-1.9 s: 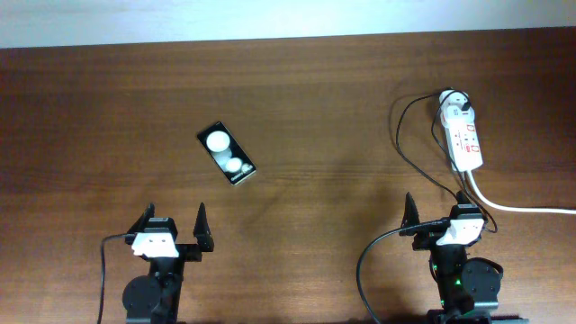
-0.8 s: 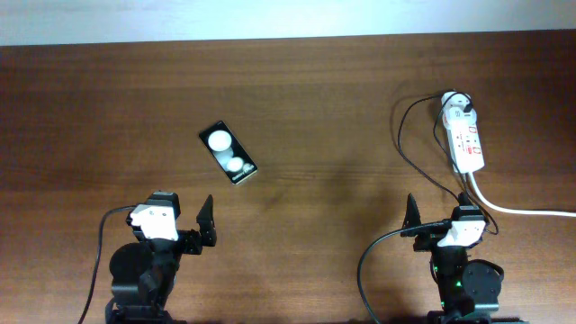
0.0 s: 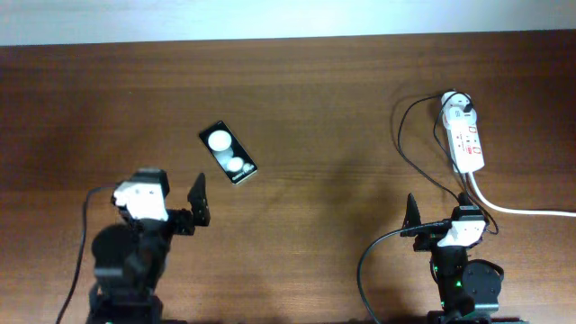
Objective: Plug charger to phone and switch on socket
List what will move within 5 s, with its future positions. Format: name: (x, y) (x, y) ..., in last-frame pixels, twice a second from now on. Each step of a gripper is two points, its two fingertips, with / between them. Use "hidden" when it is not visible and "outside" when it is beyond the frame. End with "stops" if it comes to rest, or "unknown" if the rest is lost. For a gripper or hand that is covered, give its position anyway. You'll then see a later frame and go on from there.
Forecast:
black smartphone: (228, 152) (228, 152) (228, 152) (228, 152) (228, 152) (228, 152) (230, 154) (231, 156) (231, 157) (235, 154) (248, 149)
robot's left gripper: (149, 173)/(200, 175) (171, 134)/(217, 135) (177, 127)/(221, 112) (195, 140)/(231, 118) (210, 162)/(243, 141) (214, 162)/(242, 143) (218, 164)/(242, 151) (217, 163)/(254, 156) (219, 161)/(248, 152) (222, 163)/(249, 155) (234, 153)/(262, 142)

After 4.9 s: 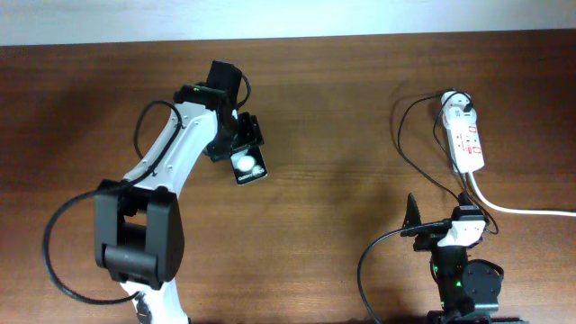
black smartphone: (243, 149) (267, 147) (275, 131) (281, 125) stops
robot's left gripper: (229, 153)/(257, 143) (254, 157)/(279, 143) (272, 138)/(291, 118) (269, 135)/(285, 111) (277, 134)/(290, 109) (276, 133)/(289, 108) (276, 133)/(289, 108) (276, 133)/(289, 108) (275, 133)/(288, 108) (267, 127)/(283, 94) (190, 122)/(228, 114)
robot's right gripper: (411, 195)/(458, 193) (411, 195)/(458, 193) (405, 195)/(450, 193) (395, 197)/(412, 202) (345, 178)/(371, 178) (269, 156)/(300, 151) (268, 134)/(295, 131) (270, 131)/(292, 129) (283, 134)/(287, 134) (285, 135)/(285, 135) (284, 144)/(284, 144)

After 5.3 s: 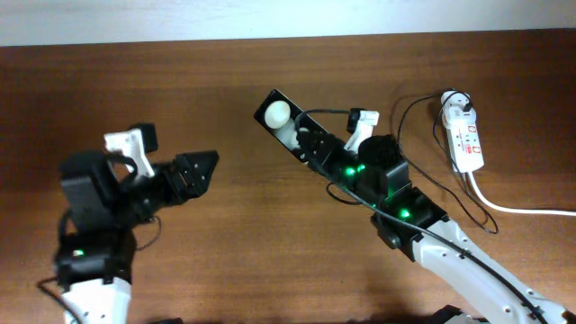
black smartphone: (290, 127) (289, 137) (286, 144) (280, 147) (275, 148) (263, 149) (260, 155) (262, 136) (269, 126) (275, 152) (277, 165)
robot's left gripper: (186, 163)/(216, 154) (217, 173)/(228, 153) (239, 174)/(245, 146) (256, 163)/(254, 132) (264, 147)/(262, 133) (263, 141)/(263, 139) (261, 145)/(261, 145) (255, 140)/(255, 140) (270, 118)/(270, 117) (272, 156)/(273, 156) (281, 155)/(281, 154)
robot's right gripper: (300, 136)/(301, 136) (301, 149)/(301, 150) (304, 145)/(304, 145) (285, 156)/(286, 157) (279, 157)/(280, 157) (273, 158)/(273, 159) (277, 170)/(284, 187) (320, 188)/(342, 211) (323, 188)/(352, 218) (323, 188)/(352, 218) (327, 191)/(357, 221)

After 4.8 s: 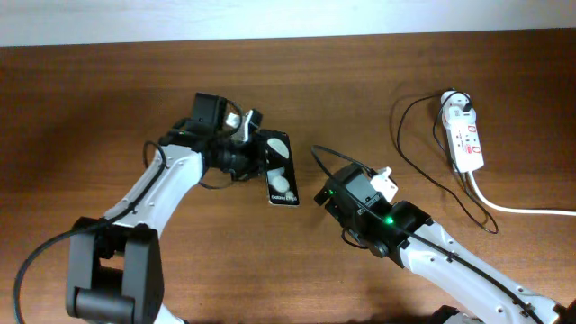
black smartphone: (279, 168) (274, 160) (274, 160) (274, 160) (274, 160) (274, 160) (274, 160) (274, 160) (274, 160) (274, 149) (286, 131)
black charger cable: (440, 158) (440, 158) (440, 158) (439, 161) (425, 173) (417, 178) (414, 176) (414, 178) (414, 181) (418, 184) (412, 197)
robot's left gripper: (286, 163)/(286, 162) (283, 155)/(283, 154) (282, 155)/(282, 154) (281, 155)/(281, 154) (281, 155)/(281, 154) (281, 155)/(281, 154) (281, 155)/(281, 154) (281, 155)/(281, 154) (281, 155)/(281, 154) (281, 148)/(281, 148) (287, 118)/(288, 118)
robot's right gripper: (325, 191)/(355, 221) (339, 184)/(375, 208) (377, 124)/(414, 148) (394, 116)/(413, 133) (343, 141)/(343, 141) (321, 173)/(362, 170) (339, 117)/(369, 126) (341, 130)/(347, 131) (342, 144)/(359, 147) (345, 158)/(345, 158) (334, 207)/(334, 207)

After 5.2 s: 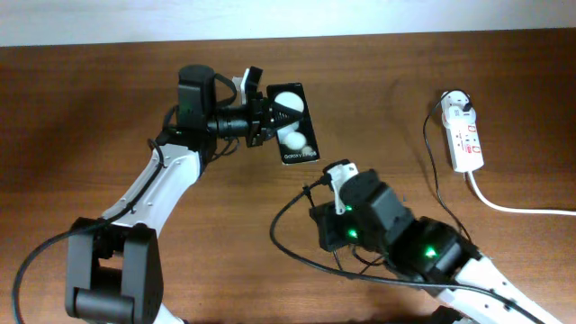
black charger cable: (408, 203) (402, 200) (399, 198) (396, 197) stops
robot's right gripper: (314, 212)/(314, 212) (311, 200)/(311, 200) (307, 194)/(307, 194) (306, 192)/(306, 192) (306, 190)/(306, 190) (305, 190)/(305, 189) (304, 189)/(305, 189) (303, 189)/(304, 189) (302, 188)/(302, 188) (298, 186)/(298, 186) (295, 184)/(304, 181)

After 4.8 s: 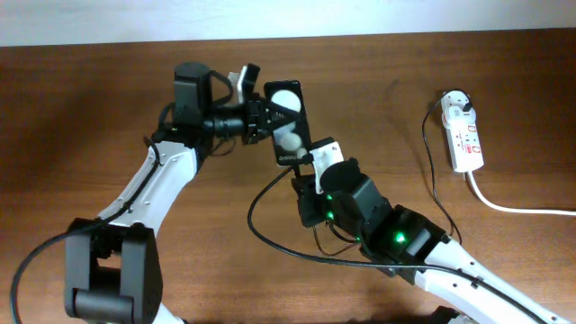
black smartphone: (288, 123) (285, 125) (282, 128) (286, 140) (290, 151) (288, 154) (292, 153) stops
robot's left gripper: (294, 114)/(295, 114) (300, 115)/(300, 115) (292, 122)/(292, 122) (284, 125)/(284, 125) (296, 146)/(297, 146) (288, 149)/(293, 147) (284, 147)/(300, 141) (272, 140)/(301, 131) (225, 142)/(256, 127) (135, 151)/(185, 137) (57, 210)/(121, 184)
robot's right gripper: (295, 181)/(298, 180) (296, 187)/(300, 185) (283, 184)/(291, 181) (276, 177)/(306, 164) (278, 190)/(319, 173) (278, 195)/(319, 178) (278, 195)/(319, 178) (278, 195)/(319, 179) (278, 195)/(319, 178) (277, 195)/(319, 178) (271, 186)/(312, 168)

